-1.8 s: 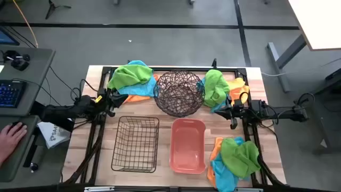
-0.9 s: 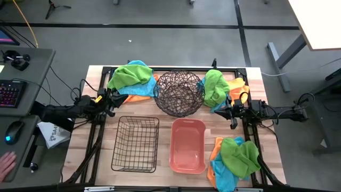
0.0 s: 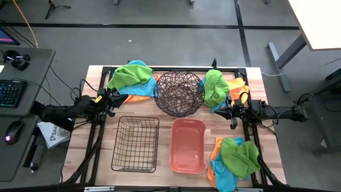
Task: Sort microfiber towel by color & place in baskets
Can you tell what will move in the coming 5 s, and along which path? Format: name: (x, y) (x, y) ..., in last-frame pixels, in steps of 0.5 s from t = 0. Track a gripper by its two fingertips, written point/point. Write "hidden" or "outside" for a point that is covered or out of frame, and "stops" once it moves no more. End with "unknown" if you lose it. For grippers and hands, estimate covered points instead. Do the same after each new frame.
green microfiber towel: (215, 88) (215, 88) (215, 88) (215, 88) (215, 88) (215, 88) (215, 88) (215, 88) (208, 88) (199, 89) (190, 89)
robot's right gripper: (214, 112)/(214, 112) (214, 112)/(214, 112) (214, 112)/(214, 112) (214, 112)/(214, 112) (223, 93)/(223, 93) (225, 70)/(225, 70) (216, 77)/(223, 77) (213, 80)/(222, 81) (215, 76)/(216, 76) (215, 51)/(215, 51) (194, 73)/(194, 73)

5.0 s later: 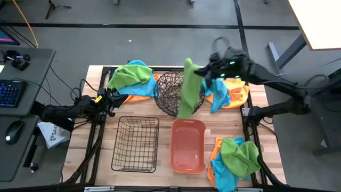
green microfiber towel: (190, 89) (185, 95) (180, 100) stops
green microfiber towel: (240, 157) (240, 157) (240, 157) (240, 157) (240, 157) (241, 156) (225, 130) (201, 93) (189, 88) (180, 95) (179, 99)
robot's right gripper: (194, 73)/(194, 73) (184, 87)/(184, 87) (183, 96)/(186, 90) (234, 143)/(237, 134) (232, 155)/(234, 145) (233, 158)/(233, 150) (224, 120)/(224, 120) (213, 66)/(213, 66) (182, 66)/(182, 66) (183, 89)/(184, 87) (186, 94)/(191, 85)

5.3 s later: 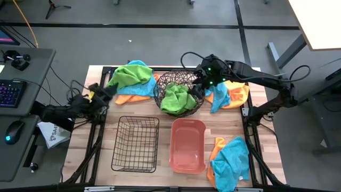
green microfiber towel: (130, 76) (130, 76) (130, 76) (130, 76) (130, 76) (130, 76) (130, 76) (130, 76) (130, 75) (137, 76) (160, 82)
robot's left gripper: (117, 82)/(117, 82) (133, 77)/(133, 77) (129, 68)/(129, 68) (132, 73)/(132, 73) (124, 72)/(127, 74) (117, 69)/(124, 73) (117, 69)/(123, 72) (116, 69)/(123, 72) (121, 74)/(123, 75) (129, 65)/(129, 65) (166, 68)/(166, 68)
robot's right gripper: (188, 93)/(193, 84) (186, 83)/(192, 75) (187, 80)/(193, 72) (188, 81)/(193, 73) (188, 81)/(194, 72) (186, 81)/(192, 73) (183, 84)/(189, 76) (183, 85)/(188, 77) (182, 87)/(187, 79) (189, 81)/(192, 75) (202, 63)/(206, 57)

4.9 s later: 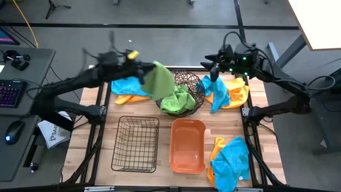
green microfiber towel: (158, 81) (169, 88) (179, 95) (177, 91) (176, 89) stops
blue microfiber towel: (216, 92) (216, 92) (216, 92) (216, 92) (216, 92) (218, 81) (219, 69) (206, 85) (194, 134) (186, 143) (179, 142)
robot's left gripper: (158, 65)/(158, 65) (177, 84)/(177, 85) (169, 80)/(172, 85) (145, 62)/(150, 67) (136, 67)/(142, 72) (123, 62)/(129, 66) (122, 61)/(130, 66) (129, 66)/(136, 72) (137, 77)/(143, 82) (142, 88)/(147, 93) (143, 99)/(146, 107)
robot's right gripper: (201, 64)/(205, 58) (204, 67)/(207, 61) (211, 77)/(216, 73) (221, 87)/(226, 85) (217, 85)/(223, 84) (220, 79)/(221, 79) (225, 55)/(225, 54) (210, 70)/(210, 70) (195, 123)/(195, 123) (188, 142)/(188, 142) (191, 140)/(191, 140)

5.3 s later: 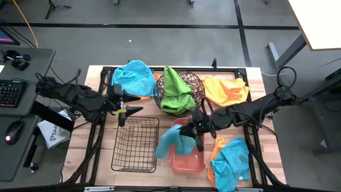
blue microfiber towel: (175, 141) (150, 138) (144, 141) (142, 145) (141, 150) (137, 143) stops
robot's left gripper: (141, 98)/(143, 107) (125, 79)/(125, 87) (125, 78)/(125, 86) (125, 78)/(125, 86) (125, 79)/(125, 87) (125, 79)/(125, 87) (125, 77)/(126, 85) stops
robot's right gripper: (176, 133)/(176, 133) (149, 128)/(149, 128) (127, 133)/(127, 133) (133, 140)/(133, 131) (138, 142)/(138, 129) (151, 141)/(153, 131) (199, 150)/(199, 136) (223, 169)/(232, 160) (224, 163)/(232, 158) (232, 156)/(232, 156) (227, 155)/(228, 154)

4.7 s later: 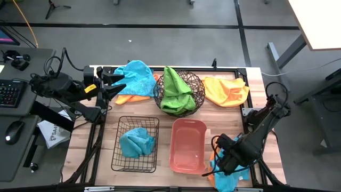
blue microfiber towel: (230, 164) (230, 164) (230, 164) (231, 159) (200, 149) (151, 136) (140, 135) (136, 139) (138, 142) stops
robot's left gripper: (125, 76)/(126, 84) (125, 76)/(126, 84) (125, 76)/(126, 84) (125, 76)/(126, 84) (124, 75)/(126, 83) (124, 75)/(126, 83) (124, 75)/(126, 83) (124, 76)/(126, 83) (129, 78)/(132, 86) (129, 78)/(132, 86) (129, 83)/(133, 90)
robot's right gripper: (229, 152)/(229, 152) (227, 167)/(231, 164) (226, 163)/(234, 159) (231, 162)/(231, 162) (216, 126)/(216, 126) (156, 130)/(156, 130) (138, 130)/(138, 129) (145, 149)/(145, 143) (148, 143)/(152, 137) (144, 135)/(147, 130) (159, 121)/(164, 112)

